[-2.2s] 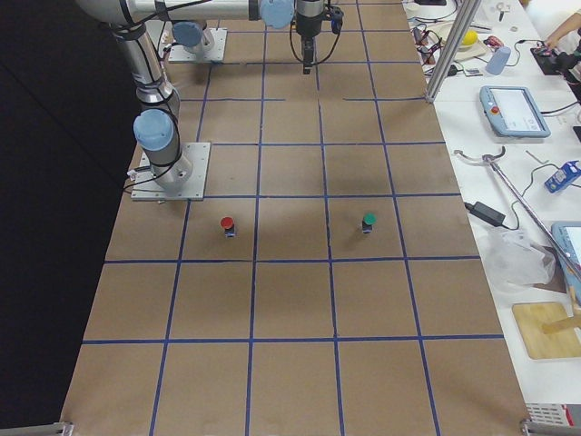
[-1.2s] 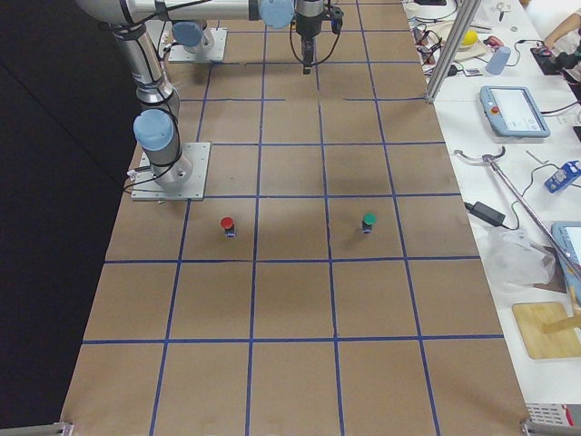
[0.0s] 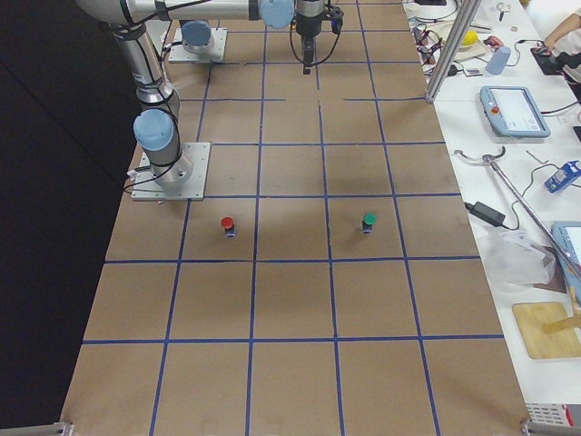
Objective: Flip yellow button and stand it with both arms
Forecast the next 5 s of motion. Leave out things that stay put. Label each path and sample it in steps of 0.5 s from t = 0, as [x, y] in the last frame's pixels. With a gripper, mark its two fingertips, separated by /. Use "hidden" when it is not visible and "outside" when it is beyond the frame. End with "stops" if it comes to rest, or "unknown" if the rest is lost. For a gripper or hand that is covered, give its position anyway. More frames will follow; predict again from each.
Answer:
robot's left gripper: outside outside outside/[297, 4] [292, 7]/[295, 16] [291, 10]/[292, 18] [291, 13]/[291, 19] [291, 13]/[291, 19] [289, 13]/[290, 17] [294, 6]/[295, 9] [309, 10]/[312, 9] [322, 16]/[329, 10]
robot's right gripper: [306, 56]/[307, 74] [306, 56]/[307, 73] [306, 56]/[307, 73] [306, 56]/[307, 73] [306, 56]/[307, 73] [306, 56]/[307, 73] [306, 55]/[307, 73] [306, 55]/[307, 73] [309, 53]/[310, 70] [313, 46]/[313, 64] [313, 38]/[313, 56]

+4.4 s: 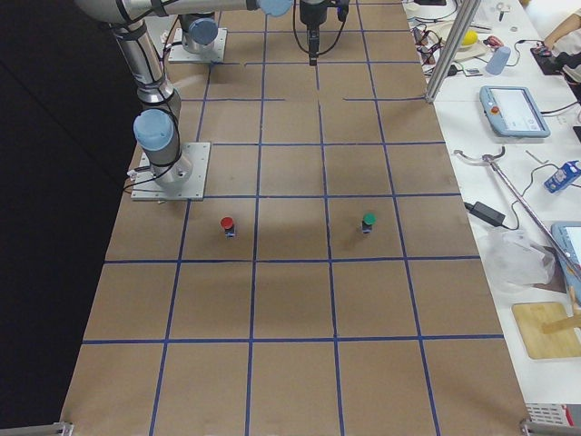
yellow push button: hidden hidden hidden [337, 18] [335, 17] [332, 15] stops
robot's left gripper: [305, 8]/[308, 8] [320, 16]/[326, 11] [326, 16]/[334, 7] [326, 16]/[334, 7] [324, 15]/[332, 5] [320, 17]/[328, 7] [319, 18]/[327, 8] [319, 18]/[327, 8] [319, 17]/[328, 8] [318, 17]/[330, 4] [314, 14]/outside
robot's right gripper: [313, 48]/[313, 65] [313, 41]/[313, 59] [314, 17]/[312, 42] [324, 6]/[317, 35] [334, 8]/[319, 36] [347, 12]/[326, 34] [347, 6]/[328, 27] [340, 9]/[330, 21] [338, 9]/[329, 19] [338, 9]/[329, 19] [338, 14]/[330, 24]

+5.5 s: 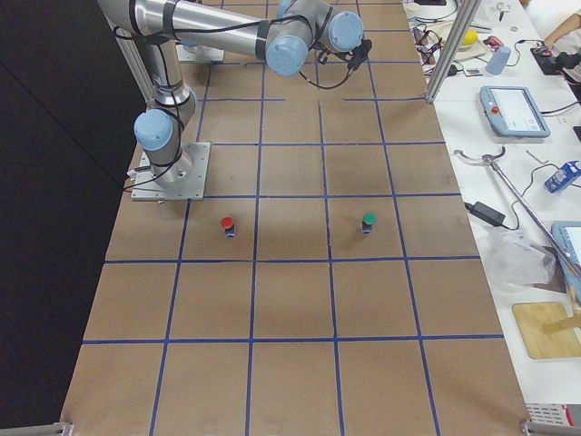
yellow push button: hidden [306, 126] [304, 157] [302, 188] [301, 201] [301, 215] [300, 222] stops
robot's left gripper: [318, 13]/outside [331, 15]/[348, 6] [325, 6]/[335, 9] outside outside outside outside outside outside stops
robot's right gripper: [333, 37]/[326, 48] [319, 93]/[317, 104] [310, 157]/[308, 167] [311, 190]/[308, 200] [305, 206]/[303, 216] [306, 212]/[304, 222] [307, 205]/[305, 227] [308, 190]/[307, 215] [311, 123]/[309, 144] [305, 52]/[305, 68] [301, 41]/[302, 57]

